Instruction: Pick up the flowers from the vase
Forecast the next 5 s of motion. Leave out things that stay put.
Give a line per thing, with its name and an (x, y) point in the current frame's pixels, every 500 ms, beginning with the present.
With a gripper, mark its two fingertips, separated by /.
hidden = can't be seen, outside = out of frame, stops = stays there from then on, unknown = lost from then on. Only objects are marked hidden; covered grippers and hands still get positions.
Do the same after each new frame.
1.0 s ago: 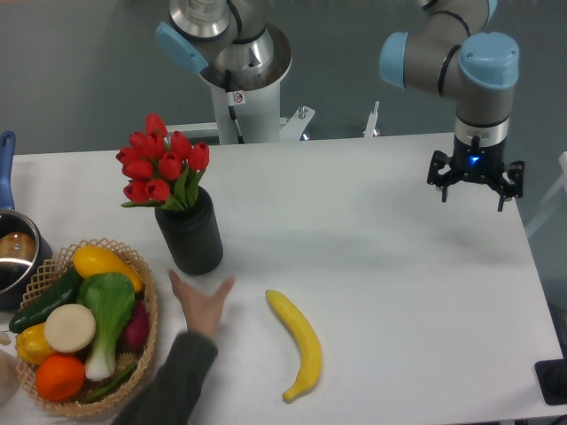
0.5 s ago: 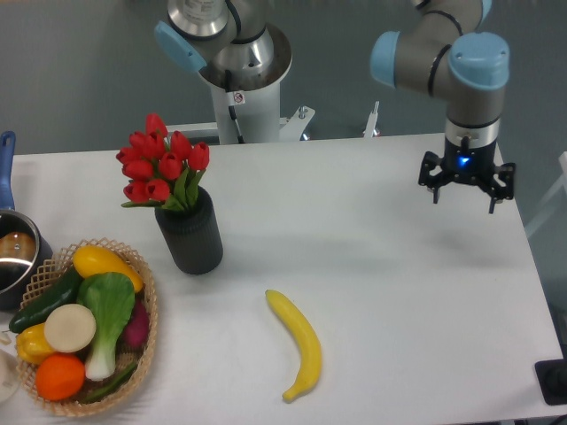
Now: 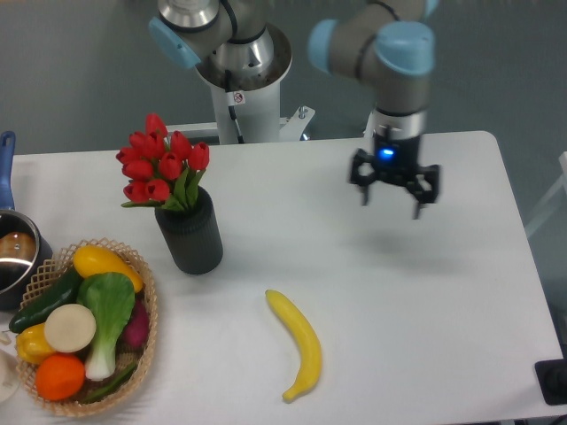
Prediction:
red tulip bouquet: (166, 173) (166, 173) (159, 174) (153, 177) (152, 176) (153, 174) (153, 174) (153, 174) (157, 176) (166, 175) (174, 160)
black cylindrical vase: (190, 229) (190, 229) (189, 228) (186, 224) (185, 219) stops
gripper: (412, 214)/(365, 202) (307, 216)/(267, 196) (228, 219)/(191, 187) (218, 214)/(182, 182) (217, 206)/(182, 174) (218, 192)/(182, 161) (208, 178)/(171, 145) (195, 182)/(160, 147) (183, 189)/(172, 178) (183, 179)/(183, 179) (184, 164)/(184, 164)

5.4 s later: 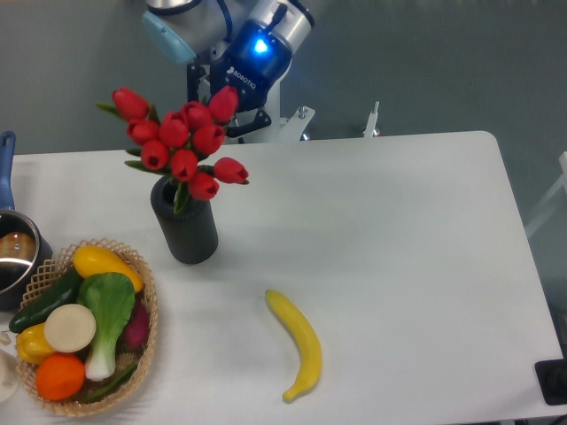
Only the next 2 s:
red tulip bouquet: (181, 147) (218, 132) (291, 144) (348, 183) (407, 218)
gripper: (194, 151)/(194, 151) (211, 133)/(211, 133) (284, 127)/(284, 127) (357, 192)/(352, 190) (426, 200)/(426, 200)

